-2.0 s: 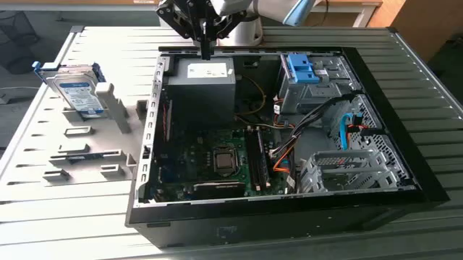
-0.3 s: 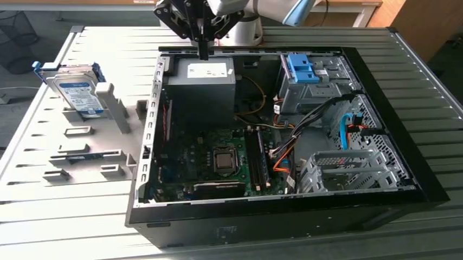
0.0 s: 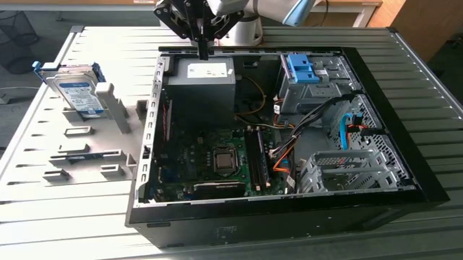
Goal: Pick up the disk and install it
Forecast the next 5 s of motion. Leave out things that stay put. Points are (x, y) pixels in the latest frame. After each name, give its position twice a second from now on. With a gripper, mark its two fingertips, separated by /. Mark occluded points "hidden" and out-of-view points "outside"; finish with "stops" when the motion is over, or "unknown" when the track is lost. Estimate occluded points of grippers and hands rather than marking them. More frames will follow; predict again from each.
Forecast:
gripper: (207, 57)/(207, 57) (207, 58)/(207, 58) (206, 58)/(205, 58) (204, 58)/(204, 58) (204, 58)/(204, 58) (203, 58)/(203, 58) (202, 58)/(202, 58) (200, 58)/(200, 58) (198, 57)/(198, 57) (195, 57)/(195, 57) (194, 57)/(193, 57)

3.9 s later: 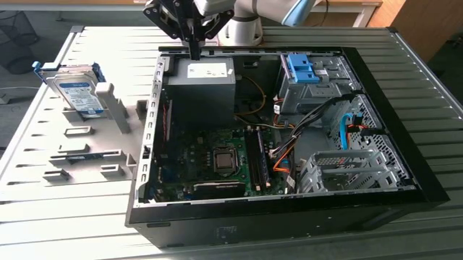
gripper: (199, 58)/(199, 58) (196, 57)/(195, 57) (194, 57)/(194, 57) (192, 57)/(192, 57) (191, 57)/(191, 57) (190, 57)/(189, 57) (188, 57)/(188, 57) (187, 57)/(187, 57) (186, 57)/(185, 57) stops

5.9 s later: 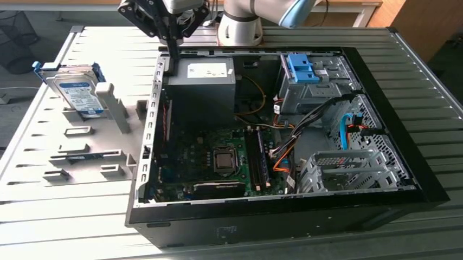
gripper: (179, 56)/(179, 56) (177, 56)/(177, 56) (175, 56)/(175, 56) (173, 56)/(173, 56) (171, 55)/(170, 55) (167, 54)/(167, 54) (167, 53)/(166, 53) (166, 53)/(166, 53) (166, 53)/(165, 53) (163, 53)/(163, 53) (161, 52)/(161, 52)

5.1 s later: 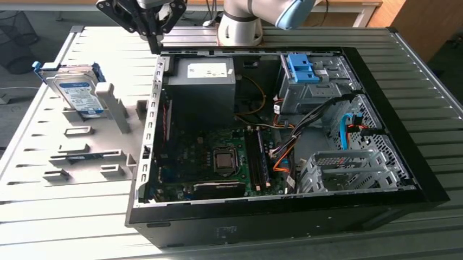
gripper: (161, 52)/(160, 52) (158, 51)/(158, 51) (156, 50)/(155, 50) (152, 49)/(152, 49) (149, 48)/(148, 48) (145, 47)/(145, 47) (142, 46)/(141, 46) (139, 45)/(138, 45) (136, 44)/(136, 44) (134, 43)/(133, 43) (131, 42)/(131, 42)

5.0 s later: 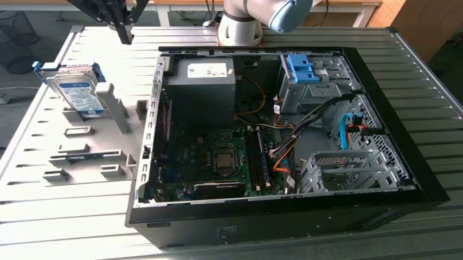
gripper: (131, 42)/(131, 42) (129, 41)/(128, 41) (126, 41)/(126, 41) (124, 40)/(124, 40) (124, 40)/(123, 40) (123, 40)/(123, 40) (122, 40)/(121, 40) (119, 40)/(118, 40) (115, 39)/(115, 39) (112, 39)/(112, 39) (109, 38)/(109, 38)

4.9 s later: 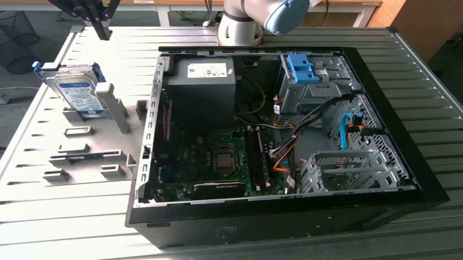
gripper: (110, 38)/(109, 38) (108, 38)/(107, 38) (108, 38)/(107, 38) (108, 38)/(107, 38) (106, 38)/(106, 38) (97, 36)/(97, 36) (84, 37)/(84, 37) (76, 41)/(76, 41) (72, 42)/(72, 42) (60, 45)/(60, 45) (48, 46)/(47, 46)

